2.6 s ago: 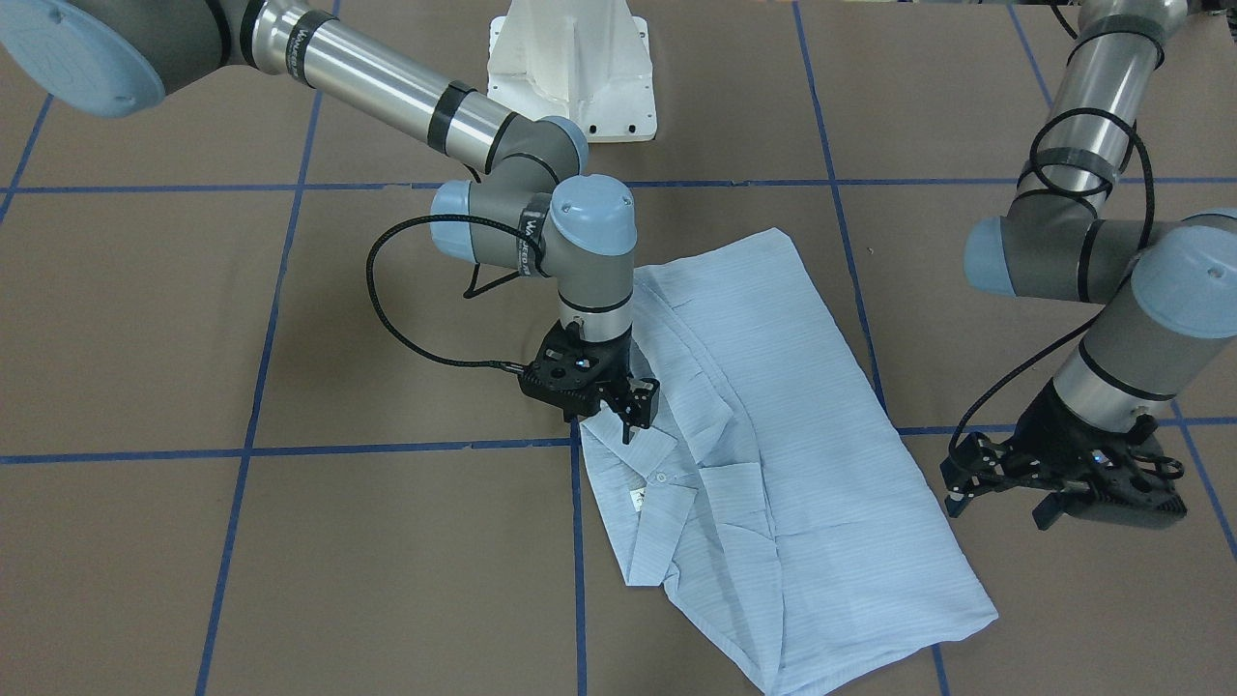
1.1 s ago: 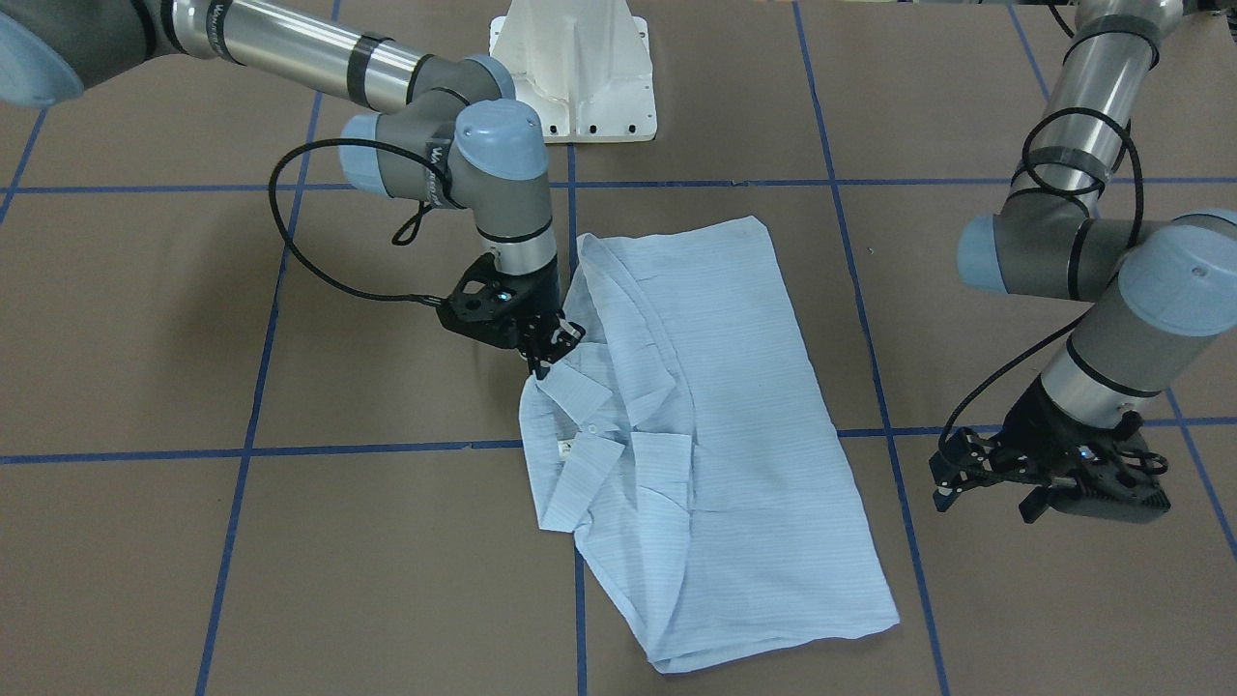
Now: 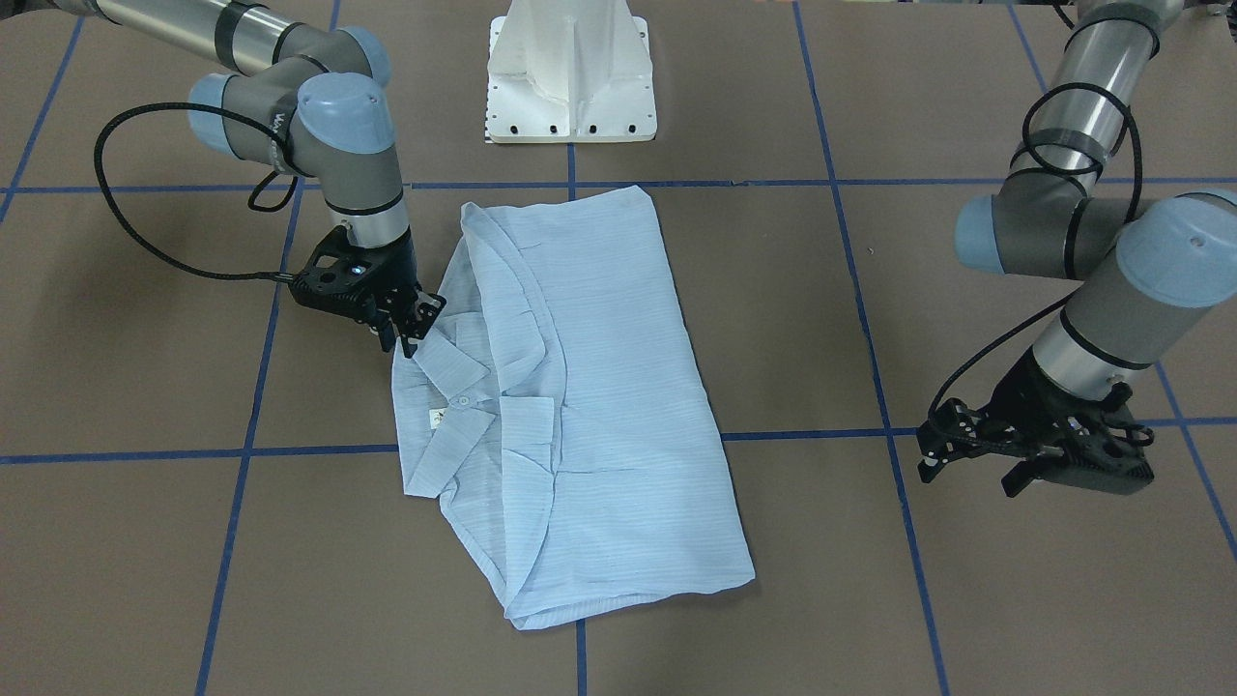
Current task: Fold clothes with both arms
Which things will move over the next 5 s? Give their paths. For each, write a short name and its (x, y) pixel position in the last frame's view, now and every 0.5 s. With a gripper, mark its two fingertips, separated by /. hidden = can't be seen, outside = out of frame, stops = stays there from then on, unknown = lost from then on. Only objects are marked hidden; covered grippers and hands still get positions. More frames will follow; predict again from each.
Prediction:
robot's left gripper: (1001, 490)/(924, 476) (994, 482)/(919, 467) (991, 477)/(916, 463) (988, 475)/(913, 460) (988, 475)/(913, 460) (984, 474)/(910, 459) (981, 473)/(907, 458) (979, 473)/(905, 457) (968, 468)/(894, 451) (863, 382)/(799, 365) (740, 263)/(683, 251)
robot's right gripper: (411, 354)/(395, 350) (479, 336)/(411, 327) (572, 334)/(503, 330) (580, 341)/(516, 341) (568, 351)/(506, 351) (559, 354)/(498, 355) (531, 355)/(470, 357) (409, 364)/(342, 371) (362, 371)/(287, 383) (402, 350)/(327, 363) (371, 316)/(304, 326)

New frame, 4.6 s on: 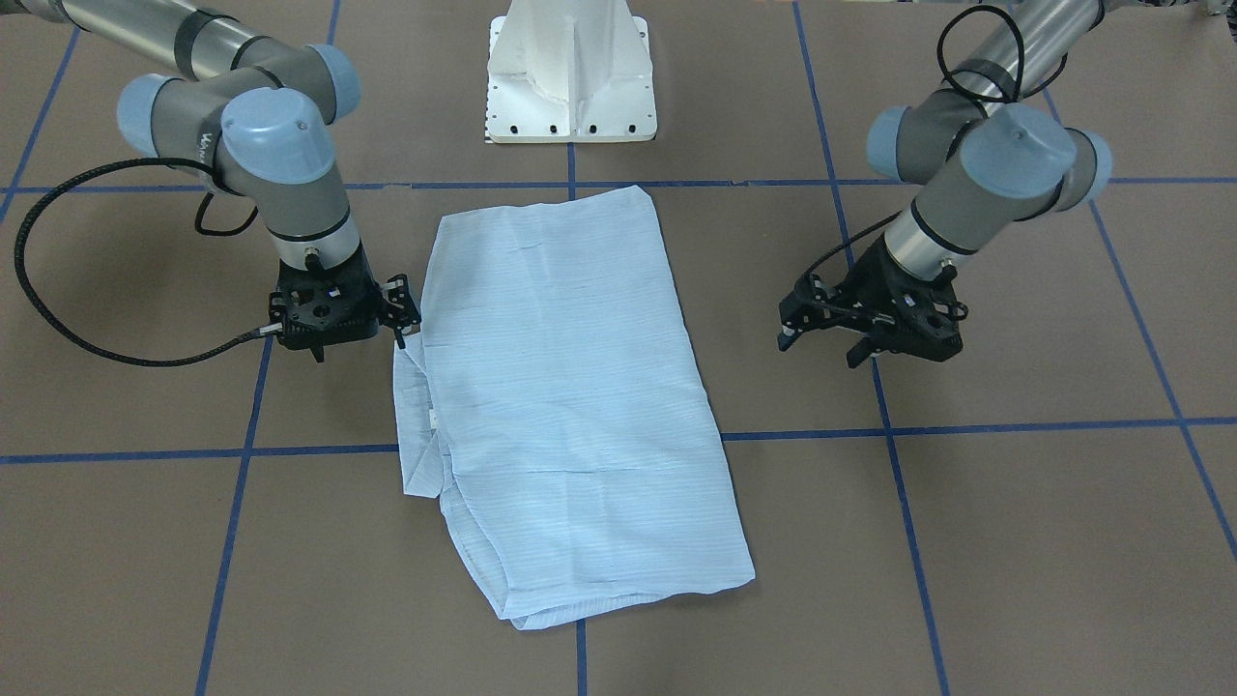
robot's left gripper: (848, 366)/(784, 350) (730, 255)/(674, 244) (684, 208)/(630, 206) (665, 198)/(619, 197) (654, 202)/(620, 200) (655, 206)/(622, 205) (649, 208)/(622, 207) (632, 205)/(631, 205) stops
robot's right gripper: (400, 346)/(326, 359) (369, 313)/(301, 323) (364, 308)/(297, 318) (363, 309)/(297, 319) (363, 309)/(297, 319) (363, 310)/(297, 319) (363, 309)/(297, 319) (370, 304)/(306, 310) (411, 266)/(362, 250) (475, 237)/(437, 211) (508, 228)/(471, 199)

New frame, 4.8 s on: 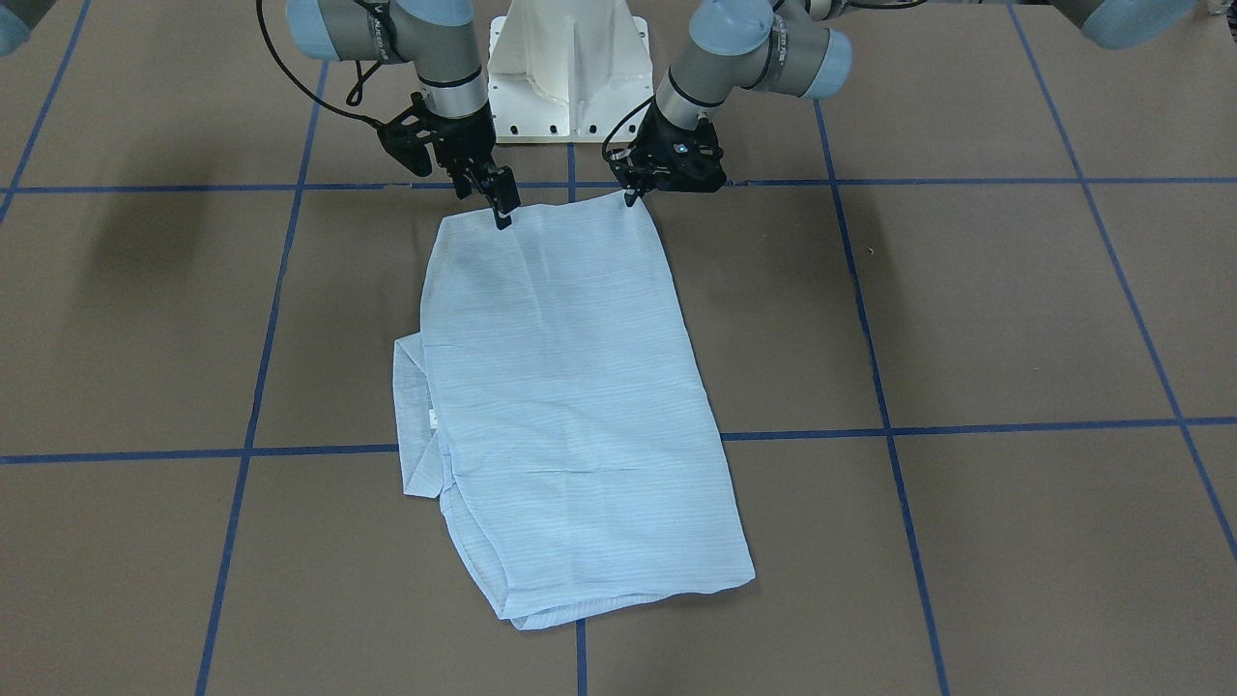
light blue shirt: (570, 408) (570, 408) (570, 408) (570, 408) (570, 408) (570, 408) (570, 407) (567, 370) (563, 333) (567, 349) (574, 385)
robot's left gripper: (630, 204)/(629, 204) (630, 204)/(629, 204) (630, 204)/(629, 204) (630, 204)/(629, 204) (629, 203)/(629, 203) (629, 203)/(628, 203) (625, 185)/(624, 185) (623, 113)/(623, 113) (639, 126)/(639, 126) (663, 203)/(662, 203) (682, 296)/(681, 296)
robot's right gripper: (504, 228)/(467, 200) (512, 230)/(479, 203) (513, 235)/(480, 208) (515, 239)/(484, 212) (512, 239)/(498, 226) (509, 237)/(509, 236) (513, 219)/(513, 218) (505, 138)/(505, 137) (519, 132)/(518, 132) (525, 206)/(524, 206) (554, 331)/(553, 330)

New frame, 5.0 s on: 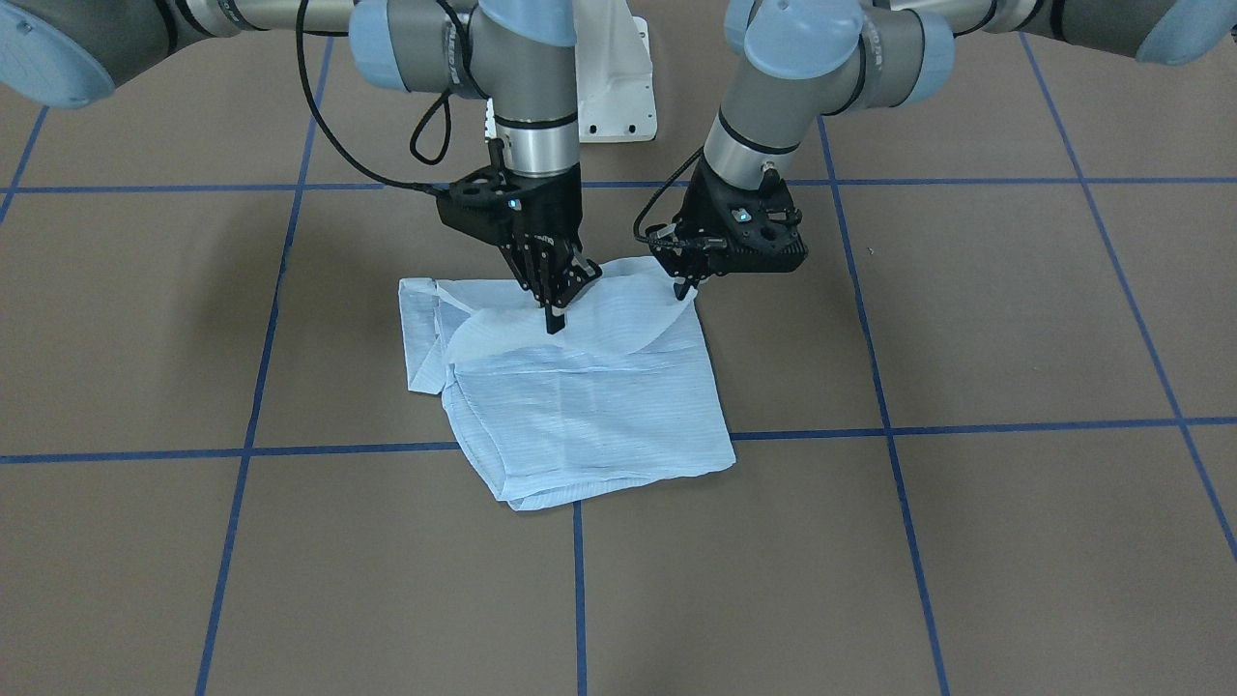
light blue shirt: (574, 385) (575, 392) (576, 400) (577, 405) (580, 408) stops
robot's left gripper: (681, 294)/(681, 294) (685, 389)/(684, 390) (704, 441)/(703, 441) (710, 458)/(710, 458) (720, 464)/(714, 465) (742, 459)/(684, 464) (720, 435)/(652, 437) (719, 445)/(652, 448) (748, 498)/(678, 508) (757, 506)/(683, 514) (819, 408)/(738, 400)
robot's right gripper: (553, 328)/(552, 327) (572, 421)/(571, 420) (574, 441)/(573, 441) (575, 448)/(574, 448) (568, 458)/(563, 456) (579, 474)/(529, 458) (567, 481)/(492, 464) (559, 483)/(484, 466) (556, 483)/(481, 467) (532, 480)/(457, 468) (385, 438)/(297, 437)

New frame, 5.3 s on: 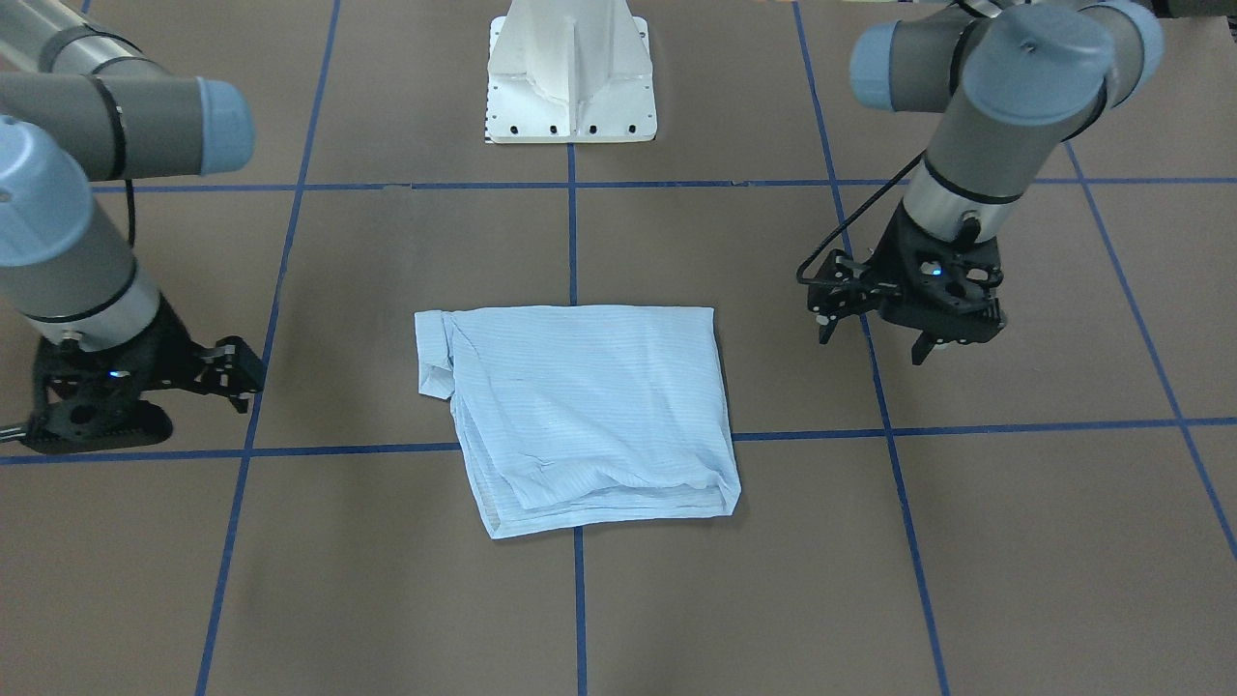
robot's left gripper: (903, 362)/(819, 343) (1060, 335)/(973, 306) (1200, 294)/(1112, 270) outside/(1194, 237) outside/(1225, 200) outside/(1229, 192) outside stops
robot's right gripper: (253, 407)/(155, 417) (18, 348)/outside outside outside stops

